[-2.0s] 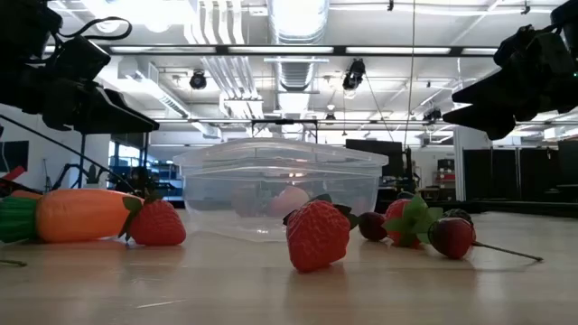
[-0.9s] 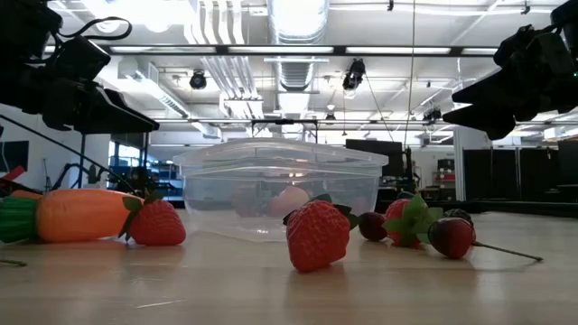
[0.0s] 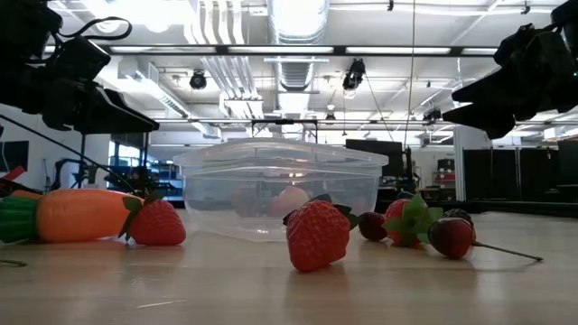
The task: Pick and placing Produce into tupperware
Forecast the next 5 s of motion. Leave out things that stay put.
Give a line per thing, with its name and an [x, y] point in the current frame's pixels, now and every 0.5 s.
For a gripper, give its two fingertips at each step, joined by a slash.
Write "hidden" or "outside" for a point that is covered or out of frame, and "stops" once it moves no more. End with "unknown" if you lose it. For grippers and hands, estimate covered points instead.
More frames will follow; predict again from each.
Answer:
robot's right gripper: [451, 100]/[442, 118] [445, 97]/[443, 126] [439, 99]/[446, 132] [445, 101]/[454, 132] [425, 92]/[434, 123] [410, 138]/[430, 150] [378, 171]/[394, 175] [358, 195]/[377, 198] [346, 210]/[365, 211] [347, 211]/[363, 211] [351, 208]/[362, 209]

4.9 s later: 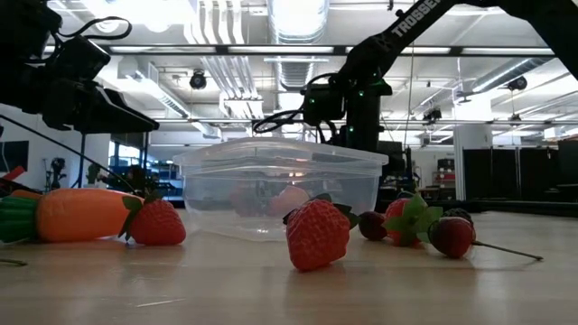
red strawberry: hidden [354, 145] [337, 118] [302, 162] [273, 198] stops
robot's right gripper: [351, 211]/[361, 211] [344, 142]/[350, 152] [331, 109]/[333, 127] [315, 168]/[327, 179] [319, 134]/[343, 142] [335, 173]/[355, 176] [333, 211]/[351, 211] [329, 216]/[347, 215] [332, 215]/[343, 215] [323, 187]/[331, 189] [303, 106]/[313, 114]

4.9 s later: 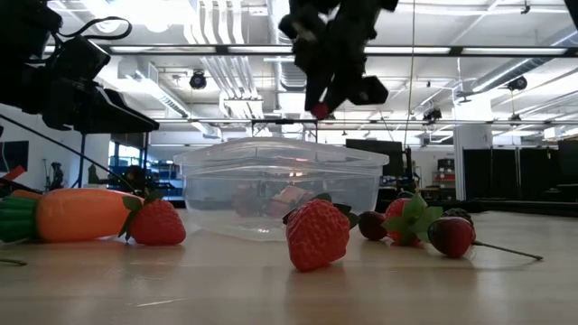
red cherry with stem: [320, 110] [280, 182] [261, 210] [256, 211] [250, 211] stops
red strawberry: hidden hidden hidden hidden hidden hidden hidden hidden hidden [297, 148] [294, 181]
robot's right gripper: [309, 111]/[318, 118] [270, 134]/[288, 147] [317, 139]/[341, 143] [314, 171]/[338, 175] [320, 188]/[346, 192] [314, 205]/[340, 209] [315, 209]/[338, 212] [318, 211]/[334, 214] [296, 185]/[311, 189] [287, 128]/[305, 136] [273, 147]/[306, 159]

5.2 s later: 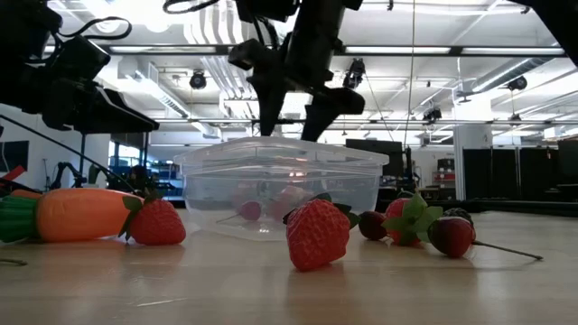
small pink fruit: hidden hidden hidden hidden hidden hidden [297, 114] [297, 109] [297, 110] [298, 152] [270, 209]
robot's right gripper: [268, 142]/[302, 153] [323, 184]/[347, 187] [308, 203]/[333, 207] [315, 216]/[336, 217] [321, 216]/[333, 217] [317, 199]/[325, 200] [288, 116]/[296, 122] [286, 112]/[296, 119] [286, 114]/[296, 120] [284, 157]/[295, 162] [265, 135]/[295, 148]

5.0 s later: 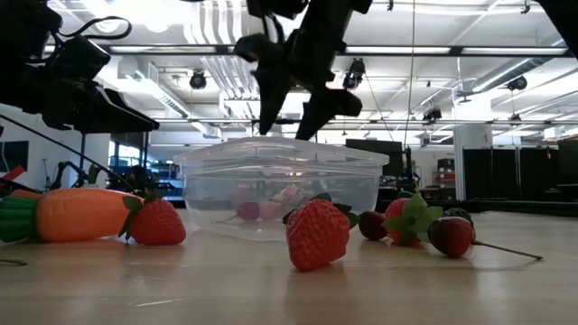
round pale orange fruit: [294, 200] [294, 200] [294, 200] [294, 200] [294, 200] [294, 200] [290, 191] [288, 163] [279, 108] [265, 144] [251, 179]
robot's right gripper: [265, 135]/[295, 148] [282, 170]/[309, 177] [269, 183]/[305, 191] [271, 202]/[310, 209] [273, 207]/[310, 214] [275, 207]/[306, 213] [274, 191]/[300, 198] [272, 172]/[297, 181] [260, 92]/[287, 115] [266, 138]/[298, 156] [311, 105]/[325, 126]

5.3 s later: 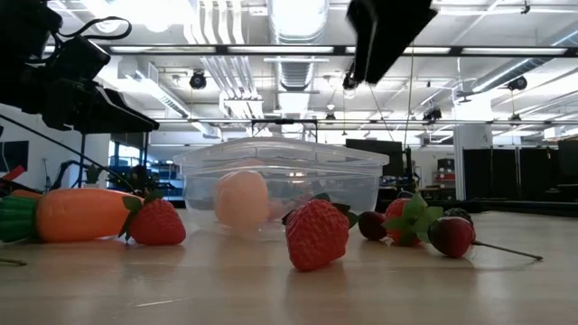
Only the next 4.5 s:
dark blackberry: [457, 224] [457, 224] [457, 224] [457, 224] [457, 224] [457, 224] [457, 224] [457, 224] [457, 224] [451, 214]
robot's right gripper: [374, 82]/[360, 80] [445, 120]/[445, 122] [487, 179]/[481, 187] [480, 203]/[445, 198] [475, 227]/[445, 217] [461, 222]/[444, 216] [457, 236]/[442, 228] [453, 235]/[443, 229] [454, 236]/[446, 232] [437, 226]/[432, 223]

